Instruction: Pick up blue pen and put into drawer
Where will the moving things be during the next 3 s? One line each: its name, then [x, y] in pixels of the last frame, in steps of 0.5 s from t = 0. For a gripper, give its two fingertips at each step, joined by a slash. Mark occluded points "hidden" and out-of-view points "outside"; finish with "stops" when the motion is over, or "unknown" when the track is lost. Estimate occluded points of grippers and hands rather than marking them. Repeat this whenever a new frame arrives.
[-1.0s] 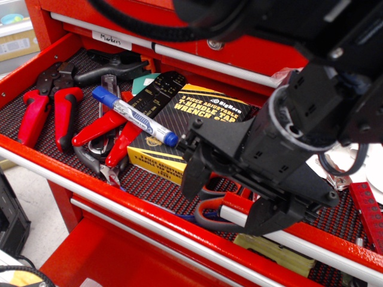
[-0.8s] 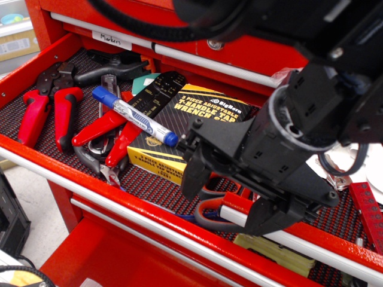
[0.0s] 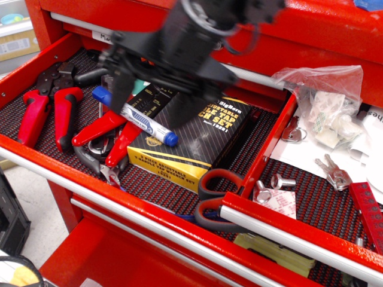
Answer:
blue and white marker: [135, 116] [135, 116] [135, 116] [135, 116] [139, 118] [220, 74] [350, 48]
black robot gripper: [116, 112]/[172, 127] [119, 106]/[167, 108] [121, 113]/[165, 110] [119, 131]/[159, 125] [138, 131]/[157, 128] [216, 82]/[240, 78] [361, 83]/[382, 80]

